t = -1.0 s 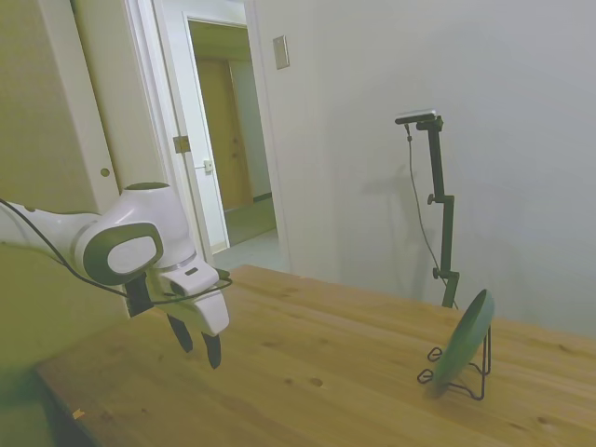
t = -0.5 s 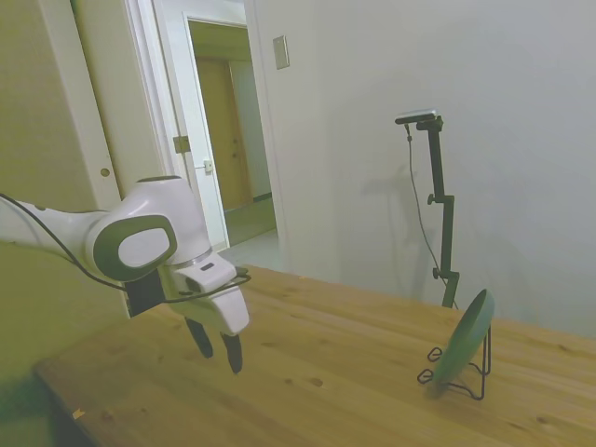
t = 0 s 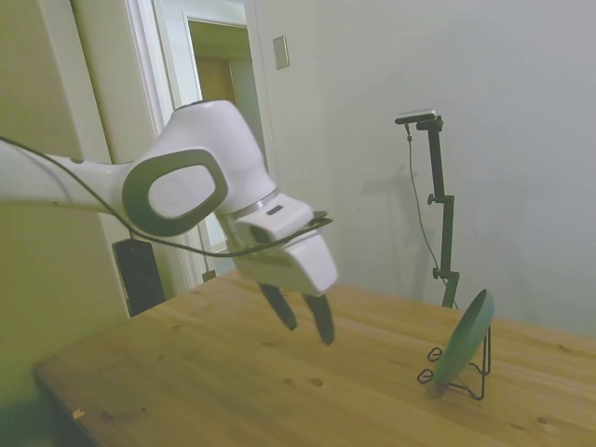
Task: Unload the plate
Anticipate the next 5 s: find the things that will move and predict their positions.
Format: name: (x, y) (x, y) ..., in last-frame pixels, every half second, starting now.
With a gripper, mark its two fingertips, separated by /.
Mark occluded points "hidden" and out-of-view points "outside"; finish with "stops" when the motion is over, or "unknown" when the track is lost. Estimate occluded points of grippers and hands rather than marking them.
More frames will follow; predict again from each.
green plate: (464, 341) (464, 341) (464, 341) (464, 341) (464, 341) (464, 341) (464, 341) (467, 340) (457, 324) (427, 276) (364, 266)
gripper: (334, 339)/(300, 326) (438, 307)/(393, 298) (491, 307)/(443, 300) (507, 300)/(461, 294) (514, 321)/(468, 313) (519, 321)/(472, 313) (513, 319)/(478, 313) (501, 318)/(490, 316) (496, 310)/(496, 310) (462, 248)/(462, 248) (389, 250)/(389, 250)

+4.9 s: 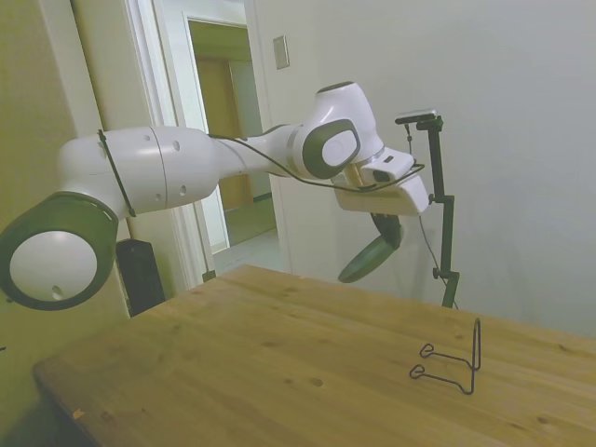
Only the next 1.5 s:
green plate: (369, 258) (343, 296) (347, 314) (352, 332)
gripper: (401, 244)/(401, 244) (372, 295)/(372, 295) (381, 346)/(381, 346) (383, 351)/(381, 350)

